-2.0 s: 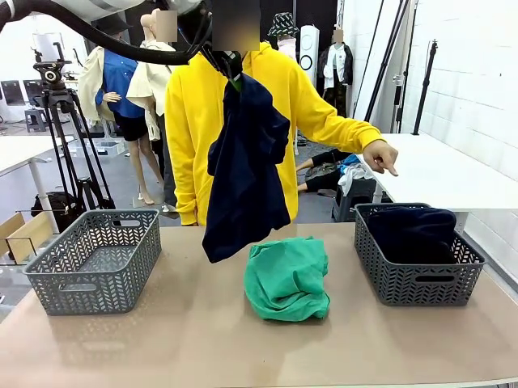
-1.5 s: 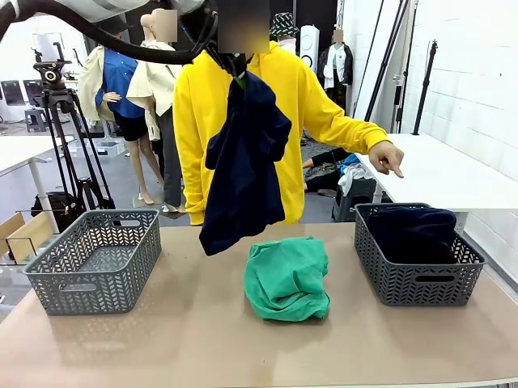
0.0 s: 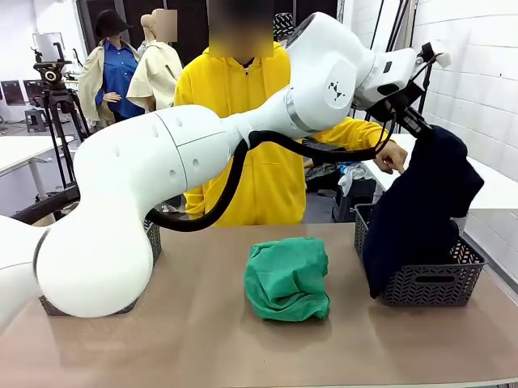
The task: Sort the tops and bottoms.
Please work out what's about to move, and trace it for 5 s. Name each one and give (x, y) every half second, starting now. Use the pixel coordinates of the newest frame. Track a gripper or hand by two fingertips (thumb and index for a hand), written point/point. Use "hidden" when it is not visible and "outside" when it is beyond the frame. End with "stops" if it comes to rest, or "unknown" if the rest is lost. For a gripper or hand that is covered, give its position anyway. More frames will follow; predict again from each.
navy blue garment: (418, 207) (420, 204) (421, 190) (421, 180) (418, 211) (416, 238) (412, 247) stops
robot's left gripper: (435, 137)/(434, 136) (439, 130)/(438, 129) (436, 108)/(435, 107) (434, 102)/(433, 101) (437, 150)/(436, 149) (427, 211)/(427, 210) (422, 237)/(422, 235) (420, 235)/(420, 233) (420, 227)/(418, 218) (415, 233)/(410, 212) (399, 218)/(394, 193)

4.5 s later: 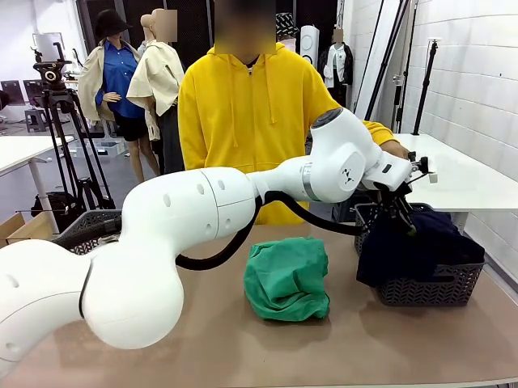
hand on the right: (394, 171)/(411, 177) (395, 172)/(412, 177) (395, 173)/(412, 177) (395, 173)/(411, 177) (393, 173)/(410, 177) (392, 172)/(409, 177) (390, 173)/(406, 177) (336, 207)/(344, 213) (301, 228)/(304, 236) stops
robot's left gripper: (415, 233)/(410, 212) (399, 218)/(394, 193) (332, 176)/(327, 156) (248, 137)/(230, 122) (241, 144)/(216, 134) (234, 164)/(207, 153) (239, 157)/(212, 146) (191, 142)/(163, 133) (90, 156)/(54, 151) (67, 169)/(27, 169) (72, 166)/(33, 165)
robot's right gripper: outside outside outside outside outside outside outside outside outside outside (434, 151)/(406, 152)

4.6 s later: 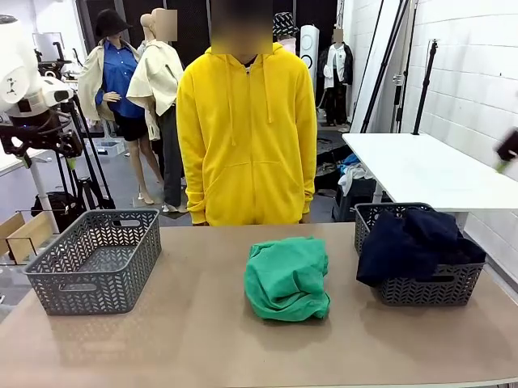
robot's right gripper: outside/(510, 176) (415, 161)/(391, 163) (360, 216)/(338, 227) (362, 211)/(341, 222) (345, 231)/(325, 241) (321, 246)/(301, 256) (313, 248)/(293, 261) (312, 253)/(292, 269) (305, 267)/(286, 282) (301, 273)/(285, 286) (295, 279)/(289, 283)

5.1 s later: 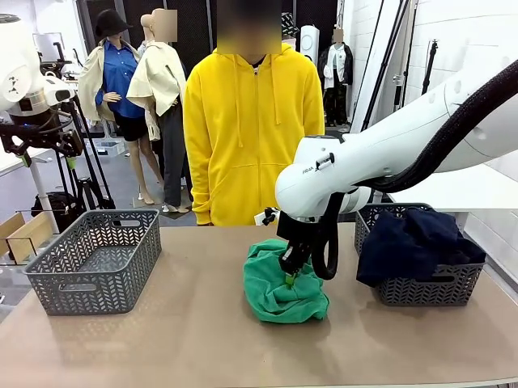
green shorts: (286, 282) (292, 246) (298, 211) (305, 173) (305, 154) (307, 154) (308, 154) (308, 154) (337, 137) (380, 139) (416, 151)
hand on the right: outside outside outside outside (309, 228)/(313, 236) (363, 190)/(374, 192) (391, 168)/(407, 171) (386, 169)/(402, 175) (381, 169)/(396, 175) outside outside
robot's right gripper: (294, 280)/(290, 283) (295, 272)/(294, 272) (306, 201)/(305, 202) (315, 125)/(315, 125) (317, 101)/(317, 102) (318, 102)/(317, 103) (318, 102)/(317, 102) (318, 102)/(317, 102) (346, 86)/(345, 86) (410, 93)/(409, 93) (431, 97)/(430, 98)

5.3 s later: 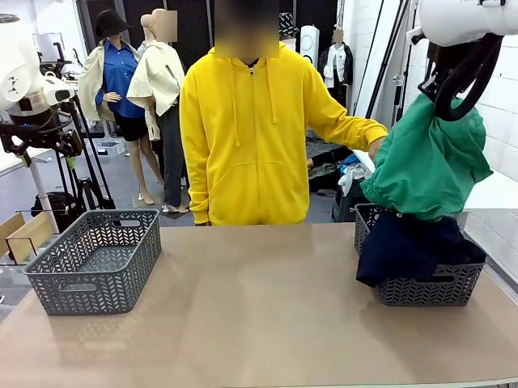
green shorts: (428, 162) (424, 192) (414, 206) (415, 219) (416, 213) stops
hand on the right: (383, 168)/(398, 173) (383, 167)/(398, 173) (384, 167)/(397, 173) (385, 168)/(399, 175) (385, 167)/(399, 175) (385, 167)/(400, 174) (385, 169)/(400, 176) (383, 173)/(397, 180) (363, 189)/(373, 197) (345, 202)/(352, 211) (328, 215)/(333, 223)
robot's left gripper: (71, 166)/(32, 165) (71, 166)/(32, 165) (71, 166)/(32, 165) (71, 166)/(32, 165) (71, 166)/(32, 165) (71, 166)/(32, 165) (71, 166)/(32, 165) (71, 166)/(32, 165) (72, 165)/(33, 163) (149, 135)/(116, 131) (177, 171)/(146, 168)
robot's right gripper: (444, 113)/(442, 114) (443, 149)/(442, 149) (430, 188)/(429, 188) (422, 224)/(420, 225) (435, 197)/(416, 200) (445, 177)/(409, 183) (506, 151)/(462, 153) (504, 151)/(460, 153) (503, 151)/(460, 153) (429, 106)/(391, 111) (342, 134)/(311, 136)

